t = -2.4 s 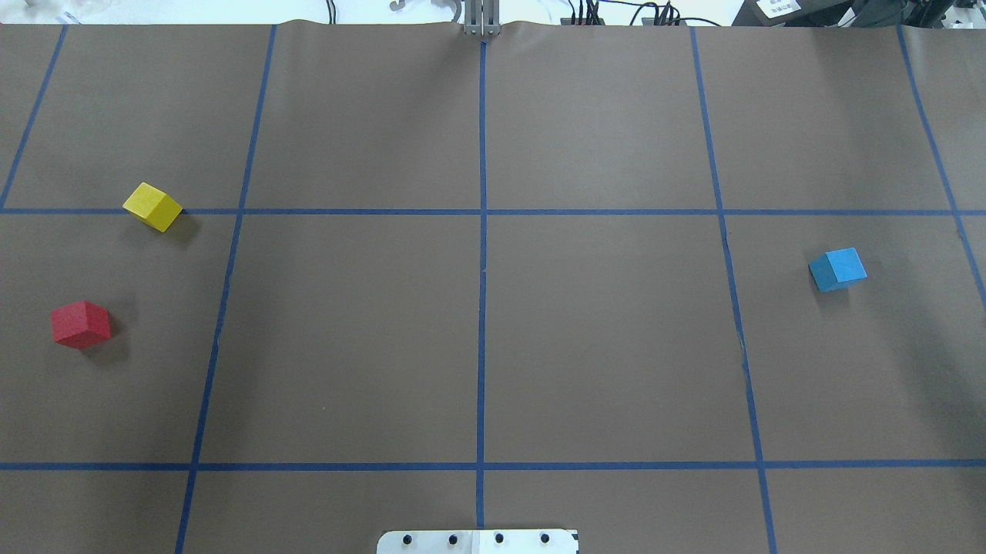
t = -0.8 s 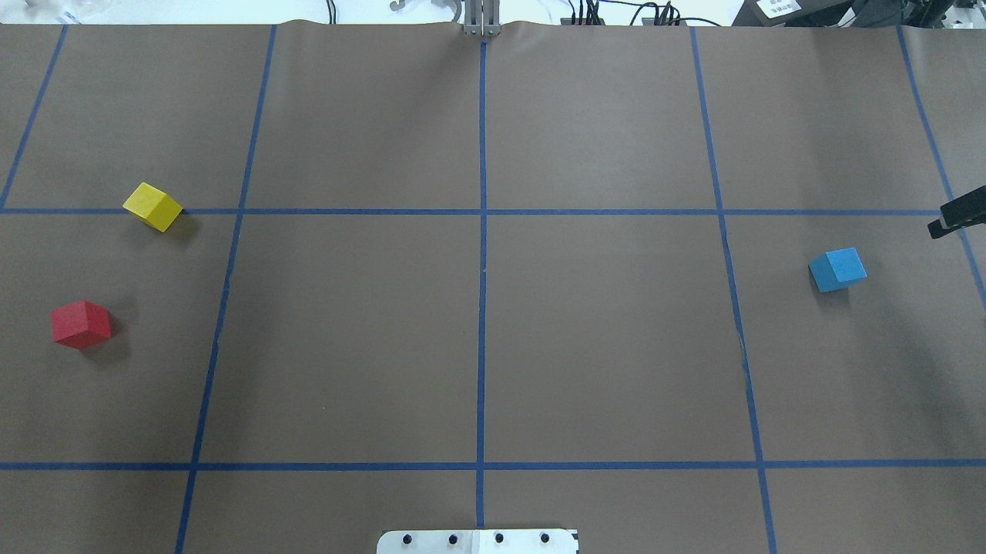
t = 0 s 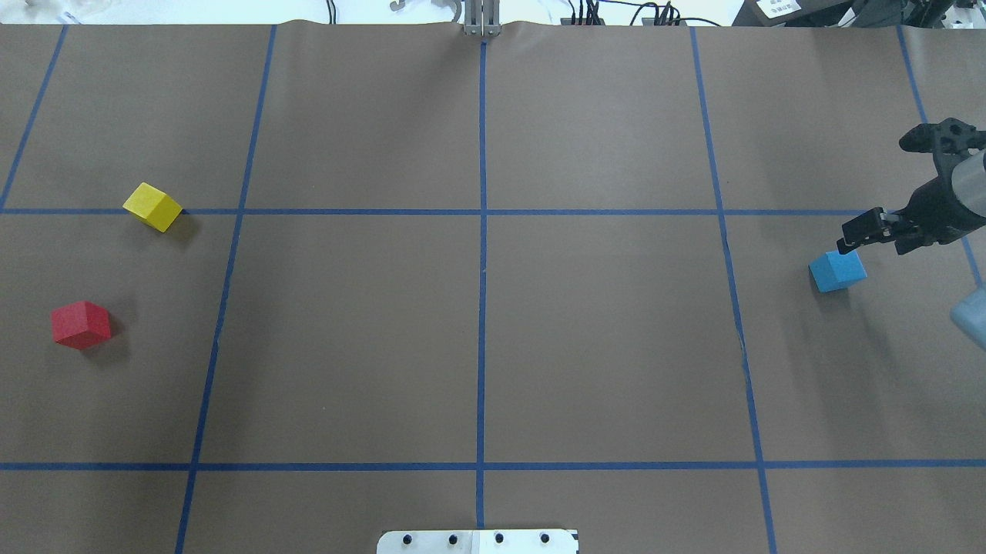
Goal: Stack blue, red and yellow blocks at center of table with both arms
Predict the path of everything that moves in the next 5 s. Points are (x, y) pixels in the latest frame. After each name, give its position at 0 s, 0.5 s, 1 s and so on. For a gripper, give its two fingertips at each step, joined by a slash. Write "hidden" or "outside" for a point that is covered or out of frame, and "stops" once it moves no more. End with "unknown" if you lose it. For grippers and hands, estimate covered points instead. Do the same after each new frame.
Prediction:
blue block: (838, 269) (838, 269) (838, 269) (838, 269) (823, 263) (712, 248) (578, 253) (503, 255) (489, 262) (484, 268) (484, 270)
robot's right gripper: (831, 251)/(885, 250) (812, 260)/(866, 256) (821, 265)/(875, 259) (819, 271)/(868, 265) (817, 269)/(847, 265) (697, 245)/(726, 247) (540, 249)/(571, 255) (487, 251)/(517, 258) (475, 261)/(505, 268) (472, 266)/(503, 273) (470, 270)/(501, 275)

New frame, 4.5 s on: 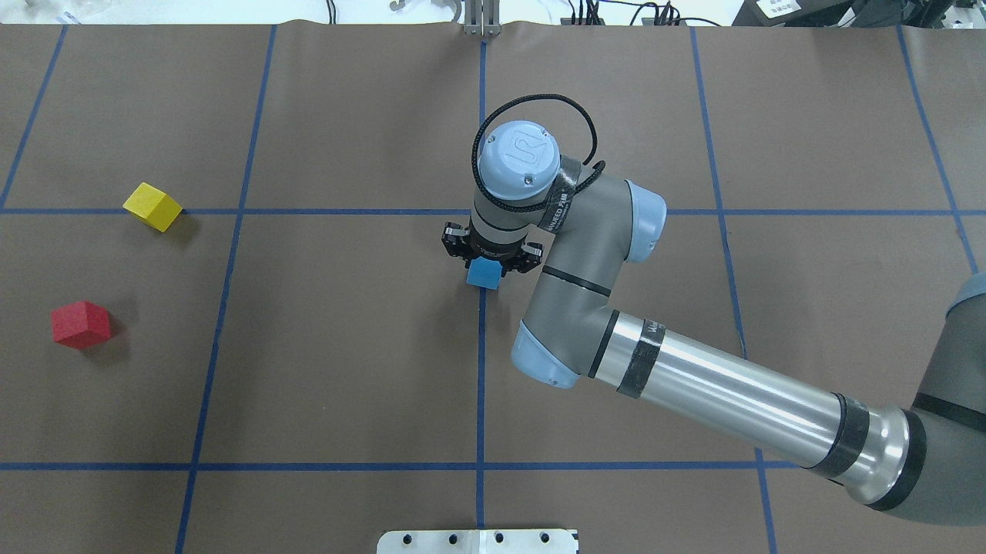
red block: (82, 325) (82, 325) (82, 325) (82, 325) (82, 325) (82, 325) (82, 325) (85, 326) (99, 323) (206, 288) (312, 256)
robot's left gripper: outside outside outside outside outside/(60, 289) (39, 308)/(101, 289) (48, 316)/(106, 298) (56, 332)/(114, 315) (79, 340)/(114, 330) (136, 306)/(169, 297) (299, 266)/(334, 262)
robot's right gripper: (472, 266)/(502, 273) (470, 270)/(501, 275) (459, 267)/(509, 273) (473, 250)/(530, 257) (519, 250)/(575, 256) (529, 250)/(586, 257) (531, 250)/(587, 257) (530, 249)/(587, 256) (531, 248)/(587, 256) (563, 249)/(619, 257) (666, 241)/(723, 244)

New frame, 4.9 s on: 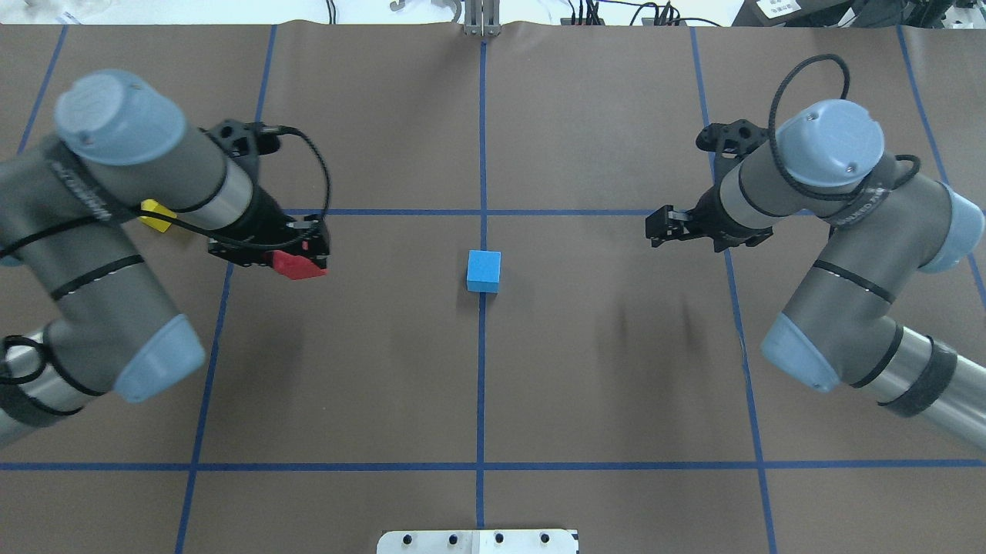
red block: (299, 257) (400, 246) (472, 240) (477, 246) (482, 251) stops
robot's left gripper: (275, 268)/(310, 263) (425, 239)/(460, 240) (458, 251)/(492, 256) (464, 259)/(497, 264) stops
robot's right gripper: (652, 242)/(710, 247) (759, 231)/(816, 230) (780, 231)/(838, 229) stops

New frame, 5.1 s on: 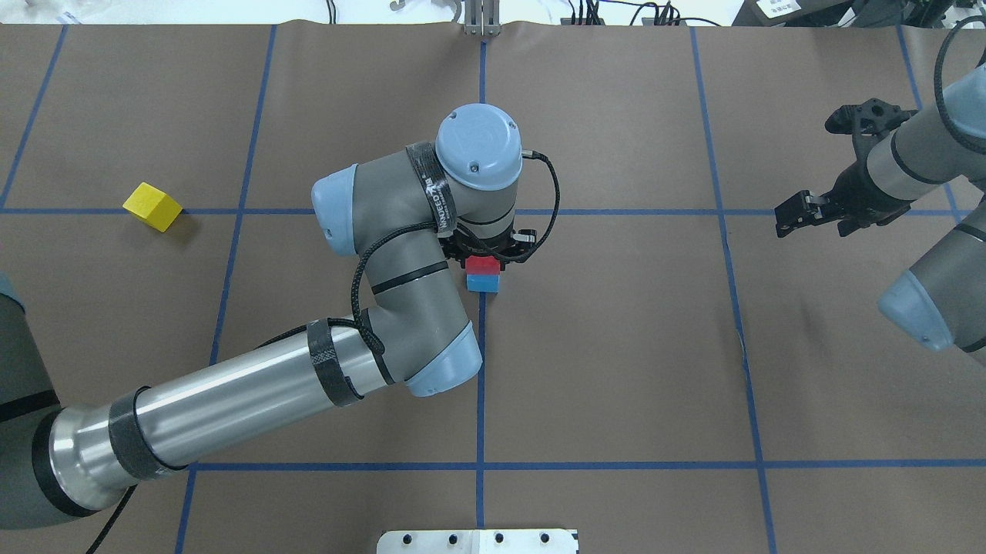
robot's left gripper: (468, 264)/(501, 266) (468, 264)/(502, 266) (464, 263)/(505, 265) (458, 253)/(519, 257) (331, 221)/(397, 228) (162, 159)/(217, 184) (123, 161)/(164, 190) (118, 174)/(158, 201) (121, 179)/(162, 204) (131, 188)/(172, 213) (142, 205)/(181, 229)

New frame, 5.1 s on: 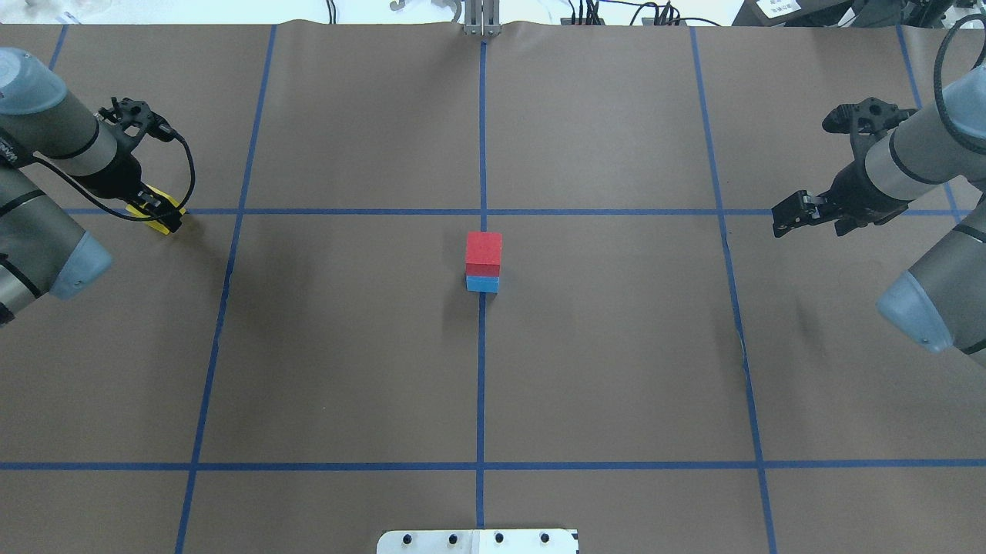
yellow block: (156, 209) (214, 204) (335, 201) (434, 221) (467, 236) (477, 247) (480, 246) stops
robot's left gripper: (144, 207)/(180, 229) (200, 202)/(225, 211) (318, 205)/(348, 206) (422, 228)/(457, 229) (450, 240)/(487, 242) (461, 252)/(497, 255) (464, 252)/(500, 255) stops
robot's right gripper: (778, 232)/(835, 231) (777, 231)/(834, 229) (789, 225)/(847, 223) (822, 220)/(881, 217) stops

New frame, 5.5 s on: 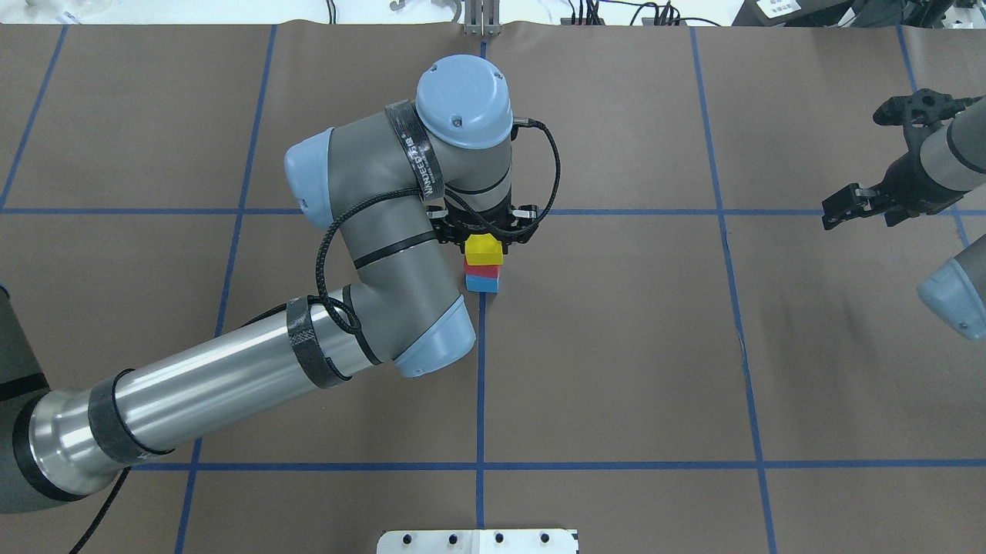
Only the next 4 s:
robot's left gripper: (468, 249)/(504, 249) (468, 249)/(504, 249) (459, 246)/(513, 247) (437, 240)/(501, 241) (258, 247)/(319, 262) (36, 224)/(91, 250) outside outside outside
robot's right gripper: (828, 224)/(886, 221) (828, 225)/(886, 221) (828, 225)/(886, 221) (827, 224)/(885, 220) (827, 221)/(886, 218) (844, 226)/(899, 222) (930, 212)/(981, 209) (976, 215)/outside (954, 206)/outside

